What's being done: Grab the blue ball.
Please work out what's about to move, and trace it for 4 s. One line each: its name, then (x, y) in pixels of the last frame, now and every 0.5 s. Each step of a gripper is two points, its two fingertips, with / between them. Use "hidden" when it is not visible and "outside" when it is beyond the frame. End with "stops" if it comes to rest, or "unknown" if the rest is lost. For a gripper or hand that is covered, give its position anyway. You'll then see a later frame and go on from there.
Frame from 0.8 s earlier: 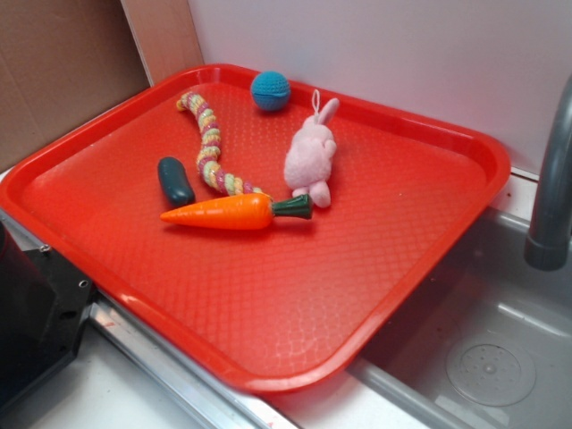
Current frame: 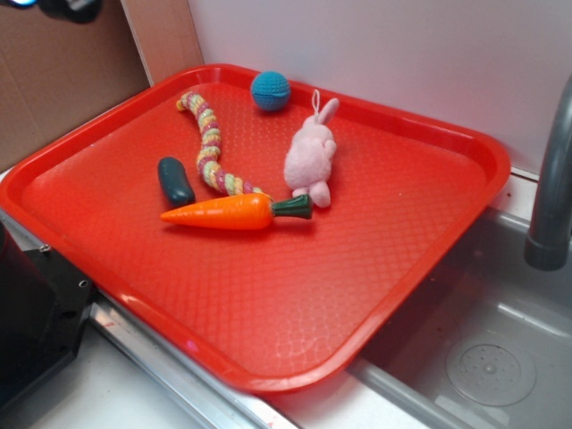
blue crocheted ball: (270, 90) (270, 90) (270, 90) (270, 90) (269, 91) (268, 91) (267, 92) (202, 62) (122, 50)
robot's right gripper: (44, 9)/(89, 17) (128, 28)/(177, 32) (178, 50)/(228, 58) (214, 72)/(263, 83) (239, 81)/(285, 95) (261, 94)/(293, 107) (255, 92)/(278, 100) (193, 61)/(218, 65) (120, 57)/(144, 59)

